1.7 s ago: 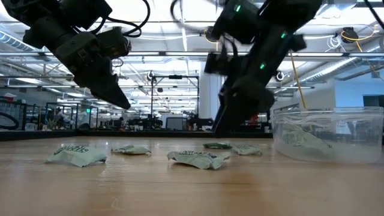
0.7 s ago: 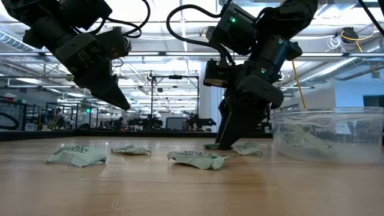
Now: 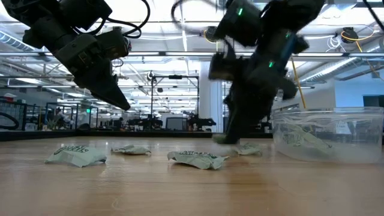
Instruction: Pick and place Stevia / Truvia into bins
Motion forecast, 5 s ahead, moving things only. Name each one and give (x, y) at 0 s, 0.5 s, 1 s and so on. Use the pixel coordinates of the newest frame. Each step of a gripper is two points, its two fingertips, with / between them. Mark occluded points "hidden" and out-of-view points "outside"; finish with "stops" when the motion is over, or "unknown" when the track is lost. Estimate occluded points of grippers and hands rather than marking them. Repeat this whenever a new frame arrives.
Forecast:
dark green sweetener packet: (226, 139) (287, 127) (314, 131) (318, 145) (318, 145) (318, 145) (320, 145) (326, 145) stops
pale green sweetener packet: (247, 150) (247, 150) (247, 150) (247, 150) (247, 150) (247, 150) (247, 150) (243, 149) (233, 149) (233, 150) (230, 150)
robot's right gripper: (227, 140)/(226, 140) (296, 91)/(294, 92) (310, 114)/(301, 115) (233, 74)/(229, 79) (233, 91)/(230, 99) (239, 125)/(234, 128) (254, 136)/(250, 140) (255, 144)/(251, 147) (237, 140)/(241, 144) (231, 136)/(236, 142) (229, 141)/(233, 149)

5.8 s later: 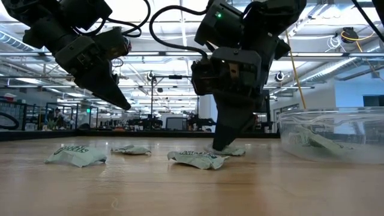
pale green sweetener packet: (226, 150) (295, 95) (309, 137) stops
pale green sweetener packet: (131, 150) (131, 150) (131, 150) (131, 150) (131, 150) (131, 150) (135, 147) (185, 125) (305, 97) (315, 136) (316, 137)
robot's left gripper: (130, 108)/(128, 105) (130, 108)/(128, 105) (131, 108)/(128, 105) (120, 108)/(115, 103) (102, 115)/(94, 110) (106, 119)/(100, 117) (105, 119)/(100, 117) (103, 121)/(97, 119) (107, 118)/(102, 115) (110, 116)/(105, 113) (78, 104)/(62, 95)
robot's right gripper: (218, 148)/(218, 149) (284, 89)/(284, 89) (301, 106)/(301, 107) (212, 58)/(213, 63) (143, 103)/(145, 106) (135, 141)/(138, 142) (134, 159)/(136, 158) (165, 103)/(165, 103) (301, 88)/(301, 88) (299, 98)/(298, 100) outside/(217, 8)

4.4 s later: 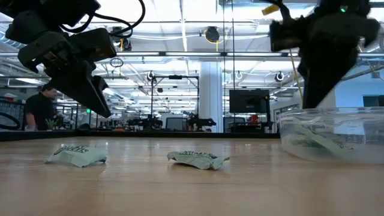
pale green sweetener packet: (76, 156) (76, 156) (76, 156) (76, 156) (81, 151) (106, 127) (130, 103) (171, 65) (250, 64) (294, 85) (308, 118)
robot's left gripper: (110, 116)/(105, 113) (85, 111)/(72, 103) (68, 114)/(51, 101) (72, 159)/(62, 148) (79, 161)/(69, 151) (78, 143)/(78, 143) (127, 100)/(127, 100) (162, 73)/(162, 73) (231, 68)/(231, 68) (298, 81)/(299, 80) (290, 91)/(292, 89)
robot's right gripper: (309, 110)/(308, 110) (228, 12)/(226, 21) outside/(215, 0) outside outside/(232, 6) stops

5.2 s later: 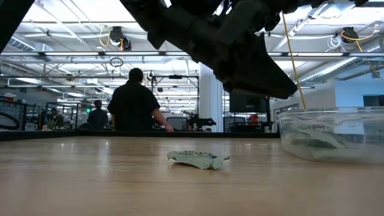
pale green sweetener packet: (198, 160) (198, 160) (198, 160) (197, 159) (196, 159) (194, 158) (234, 138) (285, 114) (323, 120) (327, 130) (327, 130)
robot's left gripper: (288, 92)/(294, 88) (214, 46)/(211, 36) (136, 10)/(133, 1) (118, 11)/(115, 4) (120, 13)/(117, 7) (116, 18)/(112, 13) (113, 28)/(108, 24) (113, 28)/(108, 24) (115, 27)/(111, 23) (88, 30)/(87, 26) (78, 25)/(77, 15)
robot's right gripper: (233, 0)/(232, 6) (240, 0)/(239, 6) outside outside (194, 79)/(187, 86) (198, 163)/(190, 153) (205, 162)/(202, 158) (232, 91)/(231, 91) (309, 102)/(304, 105) (295, 36)/(287, 45) outside

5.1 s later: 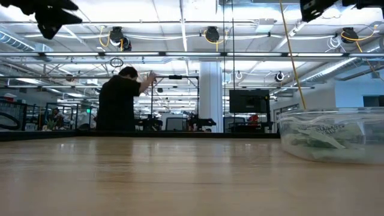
robot's left gripper: (81, 23)/(78, 12) (72, 21)/(65, 9) (80, 39)/(72, 27) (81, 41)/(70, 29) (89, 52)/(80, 44) (91, 61)/(82, 54) stops
robot's right gripper: outside outside/(319, 4) (344, 8)/(325, 20) (344, 16)/(324, 27) stops

